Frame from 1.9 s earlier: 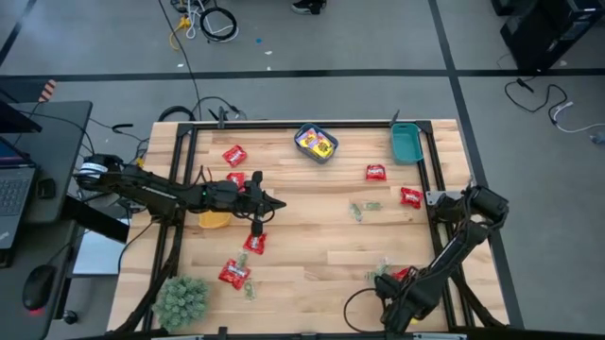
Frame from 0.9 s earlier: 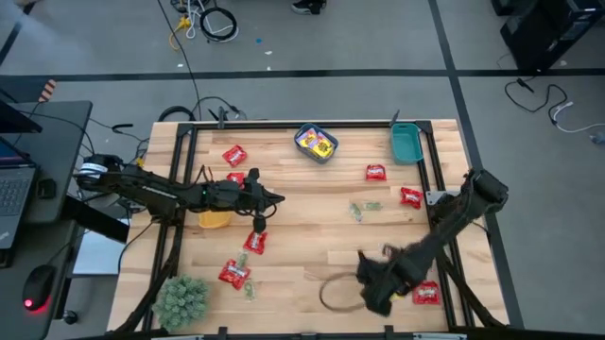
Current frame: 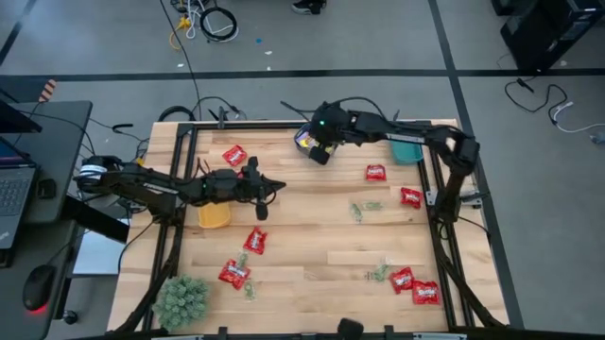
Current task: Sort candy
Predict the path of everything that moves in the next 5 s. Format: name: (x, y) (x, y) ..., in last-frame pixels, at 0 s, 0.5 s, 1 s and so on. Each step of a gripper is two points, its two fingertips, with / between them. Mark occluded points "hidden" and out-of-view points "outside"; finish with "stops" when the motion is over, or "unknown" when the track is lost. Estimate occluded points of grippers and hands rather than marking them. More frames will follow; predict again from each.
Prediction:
dark blue tub of candy: (316, 144) (316, 144) (316, 144) (316, 144) (313, 143) (313, 143) (309, 140) (307, 139) stops
robot's left gripper: (286, 183)/(286, 183) (283, 173)/(283, 173) (282, 173)/(282, 173) (281, 176)/(281, 176) (281, 172)/(281, 172) (283, 184)/(283, 184) (283, 183)/(283, 183) (283, 181)/(283, 181) (283, 182)/(283, 182) (283, 180)/(283, 180) (282, 176)/(282, 176)
robot's right gripper: (316, 137)/(316, 137) (317, 145)/(317, 144) (313, 146)/(318, 135) (322, 144)/(322, 144) (312, 137)/(313, 137) (339, 154)/(339, 154) (335, 147)/(335, 147) (329, 128)/(329, 128) (323, 161)/(323, 161) (318, 154)/(318, 154) (316, 154)/(316, 154)

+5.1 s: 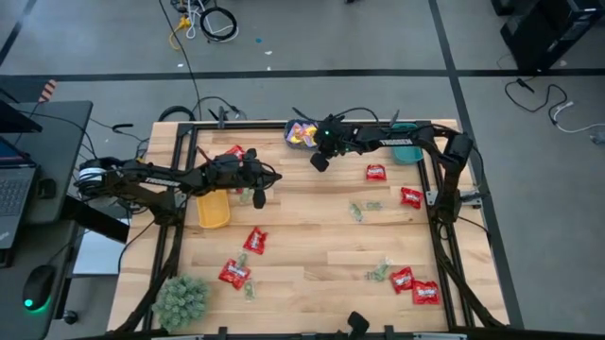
teal tub: (406, 144) (406, 144) (406, 144) (406, 144) (406, 144) (406, 144) (406, 144) (406, 144) (406, 144) (404, 144) (386, 148)
red Skittles packet: (376, 173) (376, 173) (376, 173) (376, 173) (374, 173) (374, 174) (375, 172) (379, 165) (396, 141) (396, 139) (391, 144)
robot's right gripper: (319, 149)/(319, 149) (342, 148)/(343, 148) (369, 175)/(373, 167) (370, 182)/(375, 166) (367, 158)/(368, 156) (371, 174)/(374, 164) (370, 182)/(372, 167) (370, 170)/(371, 168) (396, 134)/(396, 134) (398, 137)/(399, 137) (375, 144)/(376, 143)

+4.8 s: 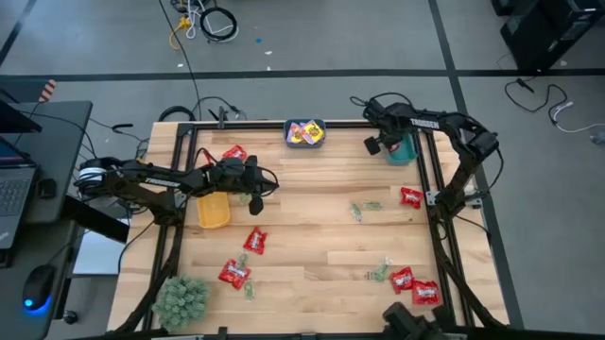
teal tub: (399, 144) (368, 152) stops
red Skittles packet: (391, 144) hidden hidden hidden (352, 151) (352, 151) (353, 150) hidden hidden hidden (353, 150)
robot's right gripper: (389, 143)/(390, 143) (356, 152)/(357, 150) (341, 150)/(346, 142) (357, 187)/(357, 186) (395, 198)/(399, 192) (400, 199)/(410, 189) (407, 199)/(407, 198) (373, 166)/(374, 165) (361, 152)/(362, 152) (360, 157)/(366, 151) (353, 169)/(356, 163)

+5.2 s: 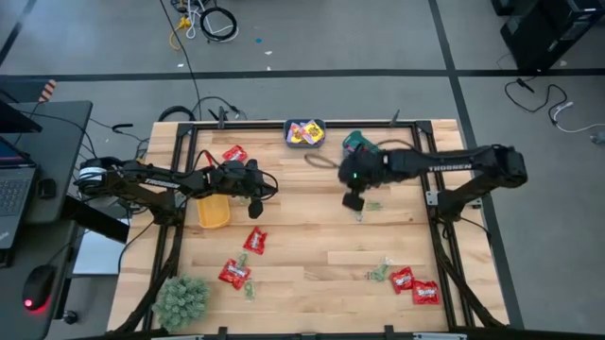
red Skittles packet: (402, 280) (402, 280) hidden hidden hidden hidden hidden (367, 154) (367, 154) (367, 156) hidden
robot's right gripper: (346, 183)/(346, 183) (357, 235)/(357, 234) (387, 282)/(389, 273) (401, 295)/(403, 274) (391, 278)/(391, 276) (359, 189)/(359, 188) (354, 149)/(355, 148) (352, 150)/(358, 140) (351, 151)/(357, 142) (350, 148)/(350, 148) (358, 161)/(360, 159)

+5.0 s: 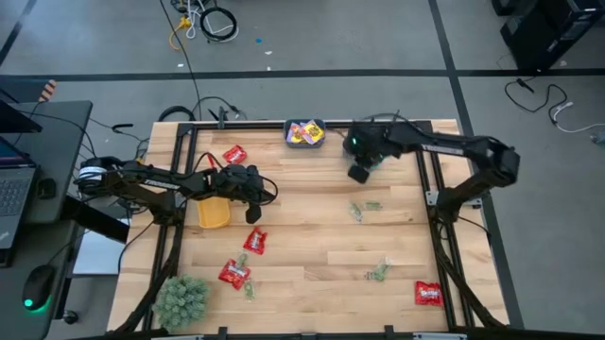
red Skittles packet: (428, 294) (428, 294) (428, 294) hidden hidden hidden hidden hidden (370, 157) hidden (370, 157)
robot's left gripper: (275, 197)/(275, 197) (275, 201)/(275, 201) (275, 201)/(275, 201) (275, 201)/(275, 201) (274, 201)/(274, 201) (275, 199)/(275, 199) (277, 198)/(277, 198) (275, 199)/(275, 199) (274, 197)/(274, 197) (261, 170)/(261, 170) (242, 159)/(242, 160)
robot's right gripper: (358, 161)/(360, 159) (379, 232)/(379, 232) (405, 289)/(408, 280) (424, 306)/(428, 288) (420, 297)/(421, 288) (398, 270)/(398, 269) (376, 185)/(376, 184) (367, 151)/(367, 150) (365, 161)/(369, 156) (359, 154)/(360, 154) (336, 175)/(336, 175)

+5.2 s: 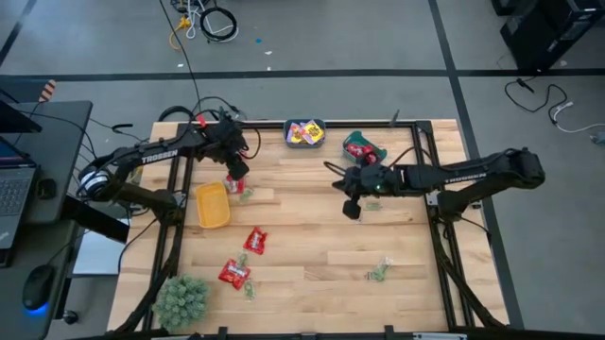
red Skittles packet: hidden hidden (239, 157) (256, 170) (277, 187) (298, 196) (318, 174) (338, 152) (351, 140) (355, 144) (357, 147)
robot's left gripper: (236, 155)/(240, 160) (231, 150)/(240, 161) (235, 155)/(241, 160) (263, 161)/(264, 162) (289, 197)/(289, 197) (291, 203)/(291, 203) (293, 196)/(291, 203) (285, 178)/(284, 189) (278, 181)/(278, 191) stops
robot's right gripper: (333, 186)/(333, 186) (330, 197)/(330, 197) (330, 195)/(330, 195) (329, 196)/(329, 193) (309, 198)/(311, 189) (294, 208)/(294, 201) (299, 196)/(299, 196) (337, 153)/(337, 153) (355, 138)/(355, 138) (362, 145)/(362, 145) (355, 147)/(362, 143)

